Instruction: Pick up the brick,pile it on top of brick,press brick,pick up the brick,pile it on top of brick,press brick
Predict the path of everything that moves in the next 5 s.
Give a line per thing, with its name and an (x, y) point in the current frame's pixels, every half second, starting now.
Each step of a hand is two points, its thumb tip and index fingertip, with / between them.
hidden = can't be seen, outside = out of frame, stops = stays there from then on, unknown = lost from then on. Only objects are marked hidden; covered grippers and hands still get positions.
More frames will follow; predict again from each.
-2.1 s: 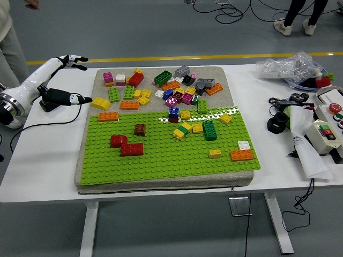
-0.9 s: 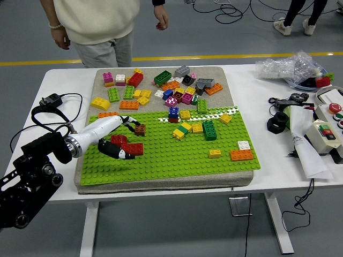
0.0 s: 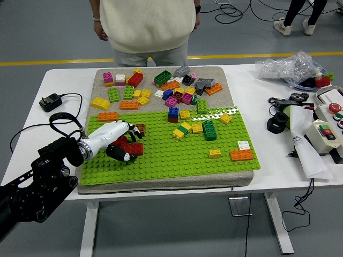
long red brick: (132, 149) (132, 149) (133, 147) (134, 145) (135, 149) (135, 158) (134, 160) (134, 161) stops
white and black robot hand: (137, 157)/(135, 141) (136, 157)/(133, 143) (135, 154)/(133, 141) (136, 152)/(134, 139) (137, 156)/(135, 143) (137, 165)/(135, 152) (136, 167)/(135, 154) (136, 167)/(134, 154) (135, 169)/(133, 156) (136, 167)/(135, 152) (136, 172)/(135, 154)

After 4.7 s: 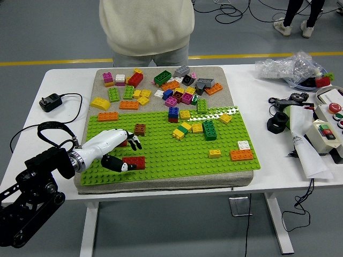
white and black robot hand: (137, 167)/(136, 150) (136, 176)/(135, 156) (137, 181)/(134, 161) (138, 182)/(134, 162) (138, 182)/(134, 163) (138, 182)/(134, 163) (137, 183)/(133, 164) (137, 181)/(133, 162) (136, 165)/(132, 146) (132, 141)/(128, 121) (122, 137)/(121, 121)

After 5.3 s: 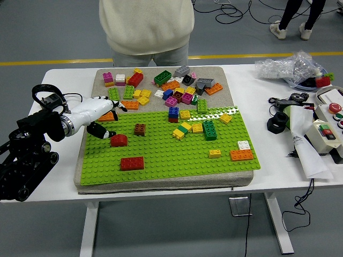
red rounded brick: (119, 141) (119, 141) (119, 141) (119, 141) (119, 141) (119, 140) (119, 140) (118, 133) (119, 136) (125, 144) (130, 154)
white and black robot hand: (116, 133)/(117, 120) (116, 142)/(120, 125) (115, 148)/(120, 128) (115, 147)/(117, 132) (116, 148)/(117, 134) (117, 146)/(116, 134) (117, 146)/(116, 134) (117, 139)/(115, 128) (118, 142)/(115, 130) (124, 151)/(122, 138) (128, 162)/(126, 148)

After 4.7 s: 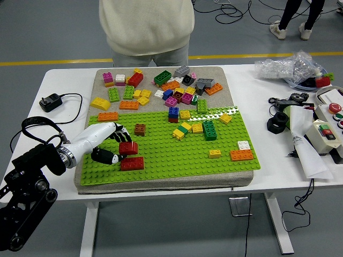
red rounded brick: (128, 148) (131, 157) (130, 160) stops
white and black robot hand: (126, 155)/(124, 142) (129, 165)/(127, 151) (128, 167)/(126, 153) (128, 167)/(126, 153) (128, 167)/(126, 153) (128, 167)/(126, 153) (127, 167)/(125, 153) (127, 167)/(125, 154) (127, 167)/(126, 153) stops

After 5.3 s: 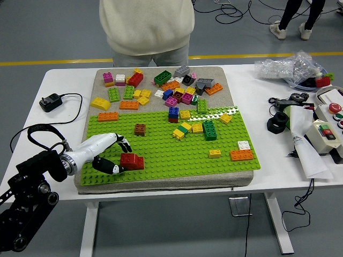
white and black robot hand: (127, 169)/(126, 152) (126, 169)/(126, 153) (127, 171)/(126, 153) (127, 168)/(125, 149) (128, 164)/(124, 145) (132, 169)/(125, 150) (134, 174)/(127, 154) (134, 176)/(127, 157) (134, 177)/(127, 158) stops

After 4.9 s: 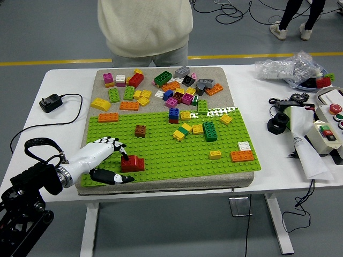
white and black robot hand: (134, 179)/(128, 160) (134, 179)/(127, 160) (135, 178)/(127, 161) (135, 175)/(128, 157) (135, 176)/(128, 158) (135, 176)/(129, 158) (136, 176)/(129, 158) (135, 171)/(128, 153) (128, 163)/(121, 145) (127, 164)/(120, 147) (128, 169)/(121, 152)
human hand with bracelet on the left: outside outside (106, 43)/(105, 47) (106, 38)/(106, 42) (108, 33)/(107, 36) stops
human hand with watch on the right: outside outside (193, 47)/(197, 43) (228, 61)/(224, 61) (236, 66)/(231, 66) stops

